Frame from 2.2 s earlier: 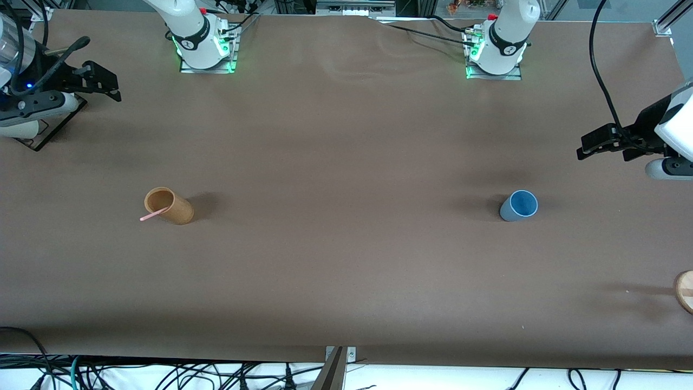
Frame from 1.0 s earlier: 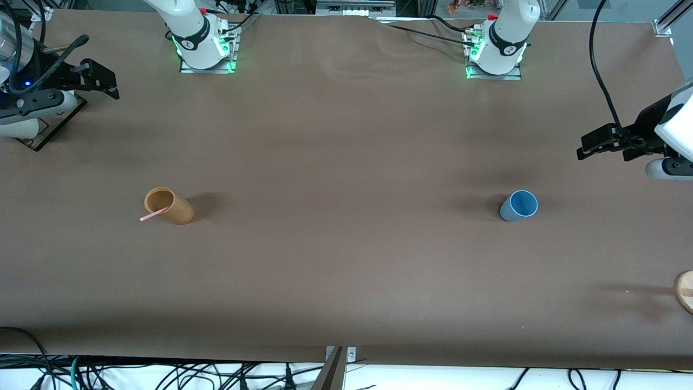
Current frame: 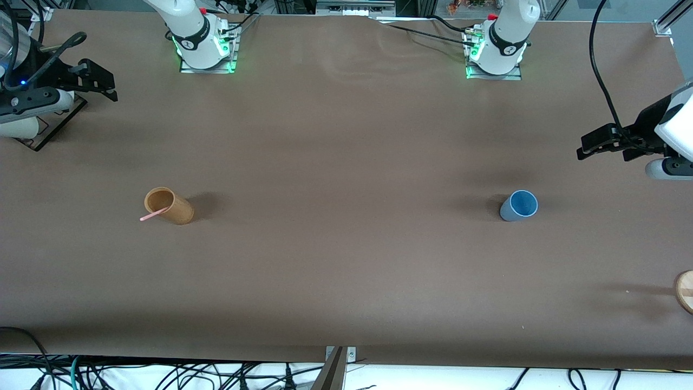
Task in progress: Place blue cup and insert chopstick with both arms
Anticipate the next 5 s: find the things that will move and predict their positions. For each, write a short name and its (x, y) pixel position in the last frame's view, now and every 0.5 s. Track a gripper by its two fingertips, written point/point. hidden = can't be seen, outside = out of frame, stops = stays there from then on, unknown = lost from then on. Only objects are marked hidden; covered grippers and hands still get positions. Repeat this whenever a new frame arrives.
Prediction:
robot's left gripper: (580, 155)/(622, 156) (580, 155)/(622, 156) (580, 155)/(622, 156) (580, 155)/(622, 156) (580, 155)/(622, 156) (582, 168)/(624, 168) (538, 202)/(575, 203) (503, 218)/(535, 219) (500, 211)/(532, 213) (495, 204)/(525, 205) (499, 206)/(519, 207)
robot's right gripper: (69, 108)/(113, 98) (75, 110)/(120, 99) (74, 114)/(119, 103) (74, 120)/(119, 109) (88, 147)/(131, 135) (116, 202)/(152, 190) (129, 218)/(162, 208) (143, 216)/(161, 210) (149, 215)/(158, 212) (150, 217)/(153, 216) (136, 215)/(140, 214)

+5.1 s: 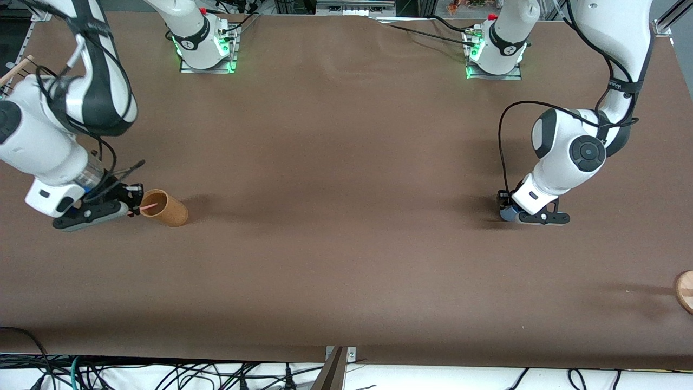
blue cup: (518, 206) (518, 206) (445, 205) hidden hidden hidden (365, 202) stops
pink chopstick: (146, 207) (122, 180) (119, 171) (156, 167) (199, 164) (248, 171) (296, 178) (349, 199) (357, 206) stops
robot's left gripper: (501, 207)/(519, 207) (510, 207)/(512, 207) (437, 208)/(439, 208) (360, 202)/(361, 202) (354, 207)/(360, 204) (348, 212)/(364, 204) (393, 208)/(427, 200) (523, 213)/(564, 211) (606, 159)/(651, 153) (608, 150)/(651, 146) (600, 145)/(645, 145)
robot's right gripper: (133, 213)/(137, 212) (116, 182)/(120, 180) (112, 175)/(117, 174) (150, 172)/(154, 171) (193, 168)/(197, 167) (228, 171)/(232, 170) (285, 182)/(289, 182) (335, 200)/(339, 200) (346, 207)/(349, 207) (344, 207)/(356, 209) (302, 197)/(339, 203)

